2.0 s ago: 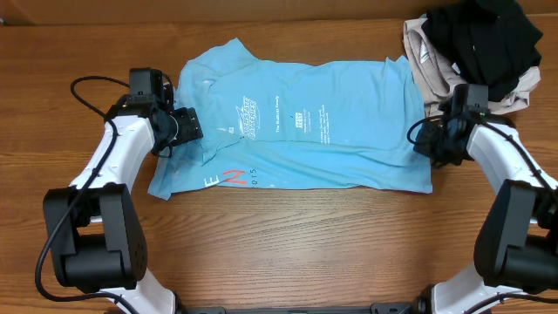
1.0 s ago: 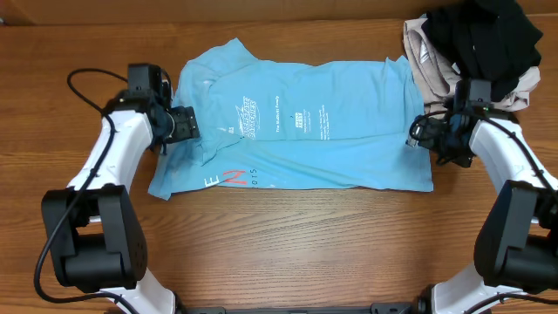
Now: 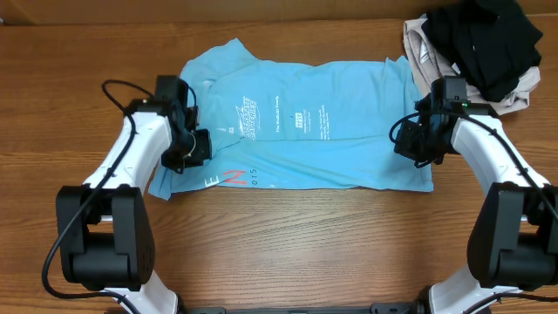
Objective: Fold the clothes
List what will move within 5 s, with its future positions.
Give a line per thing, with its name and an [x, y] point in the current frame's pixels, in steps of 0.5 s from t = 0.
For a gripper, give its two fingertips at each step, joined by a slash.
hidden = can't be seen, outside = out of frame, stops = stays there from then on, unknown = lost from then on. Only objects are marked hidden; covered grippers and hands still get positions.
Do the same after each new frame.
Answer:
light blue T-shirt: [295, 125] [295, 125] [289, 132] [288, 140] [287, 148] [286, 154] stops
robot's left gripper: [201, 161]/[202, 161] [193, 168]/[194, 168] [174, 190]/[174, 190] [153, 222]/[153, 222] [144, 220]/[144, 220] [114, 137]/[153, 130] [179, 66]/[212, 71] [192, 54]/[221, 60] [212, 60]/[237, 69] [213, 61]/[237, 67] [208, 59]/[234, 63]
robot's right gripper: [399, 151]/[399, 151] [399, 161]/[399, 162] [397, 180]/[398, 181] [393, 216]/[396, 218] [392, 213]/[397, 216] [393, 152]/[424, 171] [390, 127]/[425, 140] [389, 132]/[423, 143] [385, 133]/[420, 142] stops

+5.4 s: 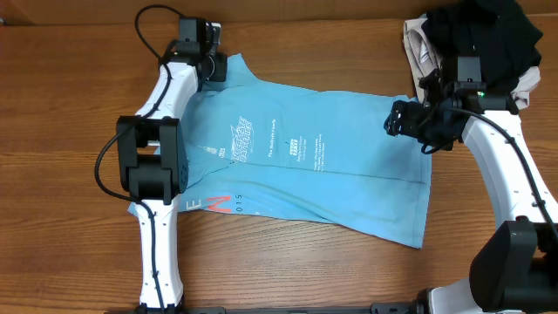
robot's left gripper: [215, 66]/[218, 66] [209, 68]/[209, 68] [197, 56]/[197, 56] [171, 61]/[171, 61] [180, 62]/[180, 62] [182, 66]/[183, 66] [182, 66]/[183, 66] [179, 61]/[180, 61] [181, 57]/[181, 57] stops
robot's right gripper: [385, 126]/[419, 135] [388, 105]/[418, 112] [385, 101]/[410, 107] [384, 100]/[408, 105] [382, 89]/[403, 92] [373, 81]/[385, 82] [392, 86]/[392, 86] [385, 57]/[399, 58] [371, 68]/[396, 70] [369, 75]/[393, 77] [382, 80]/[388, 81]

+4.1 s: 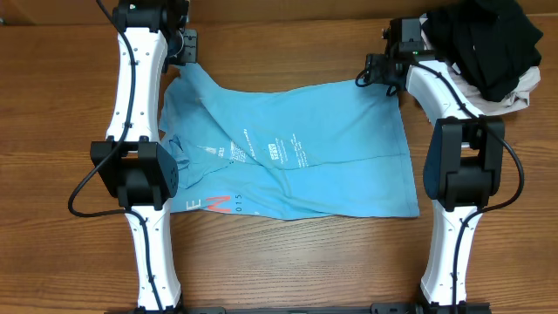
light blue T-shirt: [284, 149] [284, 149] [284, 149] [283, 147] [283, 151] [284, 158] [280, 167] [272, 176] [271, 177] [270, 177] [276, 176]
robot's left gripper: [181, 57]/[181, 57] [182, 57]/[182, 57] [182, 57]/[182, 57] [181, 56]/[181, 56] [176, 75]/[176, 75] [180, 92]/[181, 92] [184, 117]/[184, 117] [186, 161]/[186, 161] [166, 172]/[200, 174] [165, 152]/[203, 155] [157, 94]/[198, 95]
robot's right gripper: [370, 71]/[395, 73] [369, 77]/[393, 79] [384, 81]/[387, 81] [397, 89]/[397, 89] [412, 97]/[412, 97] [416, 108]/[417, 108] [419, 141]/[419, 141] [412, 165]/[412, 165] [394, 171]/[425, 180] [387, 184]/[418, 195] [402, 188]/[403, 188]

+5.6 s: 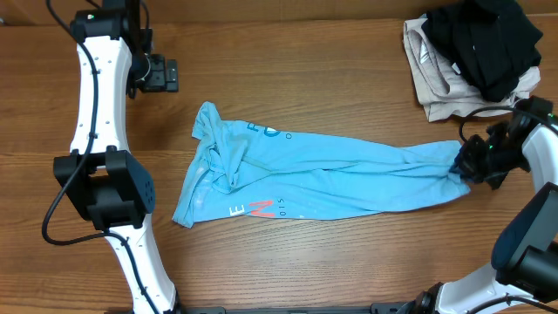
light blue T-shirt: [301, 174] [286, 173] [273, 173] stops
robot's left gripper: [130, 92]/[173, 90] [132, 92]/[175, 89] [133, 92]/[176, 88] [135, 91]/[178, 87] [142, 104]/[184, 99] [191, 133]/[224, 133] [203, 133]/[236, 139] [196, 116]/[227, 122] [222, 129]/[248, 142] [228, 138]/[250, 150] [239, 144]/[239, 144]
robot's right gripper: [451, 170]/[452, 171] [391, 159]/[392, 159] [326, 166]/[327, 166] [300, 163]/[312, 162] [278, 159]/[302, 157] [324, 143]/[355, 147] [326, 143]/[359, 147] stops

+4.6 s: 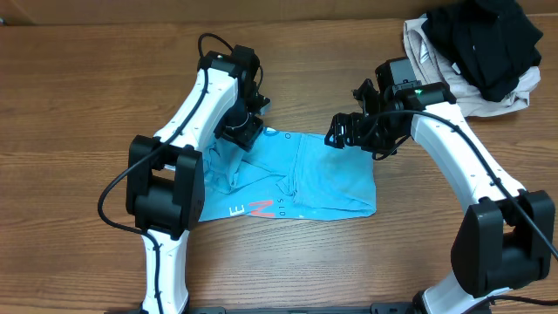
light blue T-shirt: [271, 174] [271, 174] [274, 173] [275, 174] [276, 176] [276, 176] [276, 176] [272, 176] [256, 167] [252, 159] [271, 165]
robot's left gripper: [231, 139]/[248, 149] [238, 144]/[238, 144] [231, 141]/[231, 141] [228, 153]/[228, 153] [210, 185]/[210, 185] [163, 179]/[203, 180] [189, 161]/[224, 170] [213, 171]/[214, 171] [187, 146]/[188, 147] [199, 130]/[200, 130] [256, 130]/[257, 130]
robot's right gripper: [326, 143]/[361, 147] [327, 143]/[362, 147] [327, 143]/[362, 147] [328, 144]/[363, 148] [328, 142]/[364, 145] [328, 142]/[364, 146] [328, 141]/[364, 145] [329, 141]/[364, 144] [343, 153]/[343, 153] [324, 175]/[324, 175] [323, 174]/[323, 174]

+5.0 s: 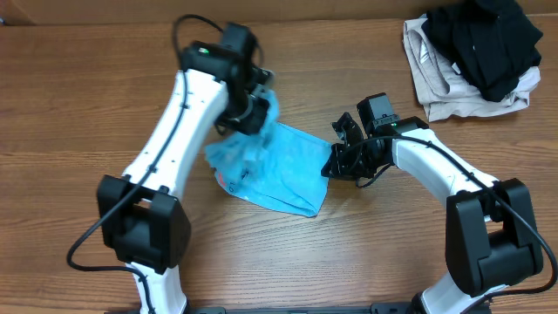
light blue T-shirt: [271, 165] [284, 169] [286, 170] [285, 169] [284, 169] [294, 175] [303, 181] [304, 181] [304, 174] [305, 163] [308, 164]
robot's left gripper: [256, 130]/[257, 130] [298, 147]/[301, 148] [298, 143]/[319, 151] [225, 90]/[262, 87] [188, 99]/[226, 90] [188, 103]/[225, 94] [188, 102]/[226, 93] [186, 100]/[226, 92] [186, 99]/[226, 91] [186, 97]/[225, 89] [184, 90]/[224, 83]
robot's right gripper: [323, 174]/[323, 174] [332, 167]/[332, 167] [356, 136]/[356, 136] [319, 148]/[340, 150] [294, 176]/[318, 172] [340, 195]/[340, 195] [330, 198]/[357, 201] [327, 191]/[350, 194] [329, 184]/[349, 185] [332, 156]/[362, 155] [314, 177]/[342, 171]

